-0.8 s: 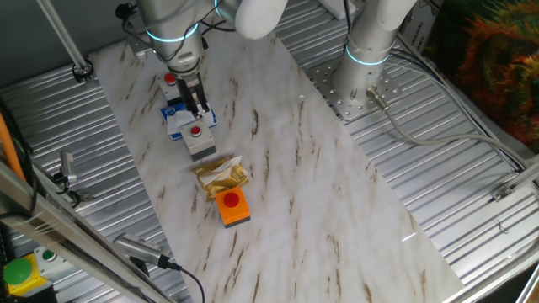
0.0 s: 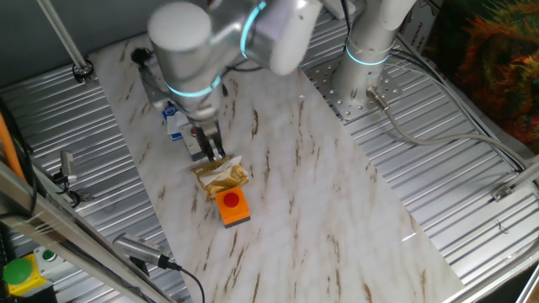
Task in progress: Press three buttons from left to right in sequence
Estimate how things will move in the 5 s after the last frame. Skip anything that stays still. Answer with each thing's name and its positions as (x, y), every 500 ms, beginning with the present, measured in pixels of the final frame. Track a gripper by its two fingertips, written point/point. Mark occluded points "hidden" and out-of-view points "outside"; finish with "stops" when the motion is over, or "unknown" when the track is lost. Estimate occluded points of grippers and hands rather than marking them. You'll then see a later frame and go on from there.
gripper: (216, 160)/(216, 160) (229, 171)/(229, 171) (235, 171)/(235, 171) (235, 171)/(235, 171) (234, 171)/(234, 171) (234, 170)/(234, 170) (234, 170)/(234, 170) (233, 179)/(233, 179) (237, 189)/(237, 189) (233, 194)/(233, 194) (234, 198)/(234, 198)

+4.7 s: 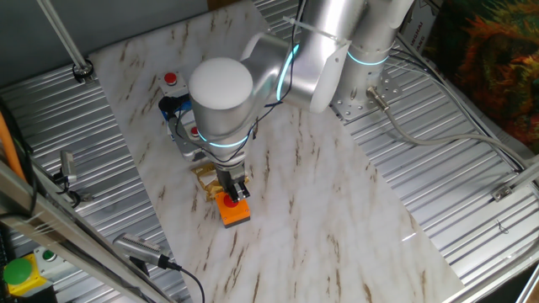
gripper: (233, 194)/(233, 194) (234, 199)/(234, 199) (233, 199)/(233, 199) (233, 200)/(233, 200) (231, 199)/(231, 199) (231, 200)/(231, 200) (234, 198)/(234, 198) (238, 191)/(238, 191) (235, 182)/(235, 182) (228, 154)/(228, 154) (230, 122)/(230, 122)

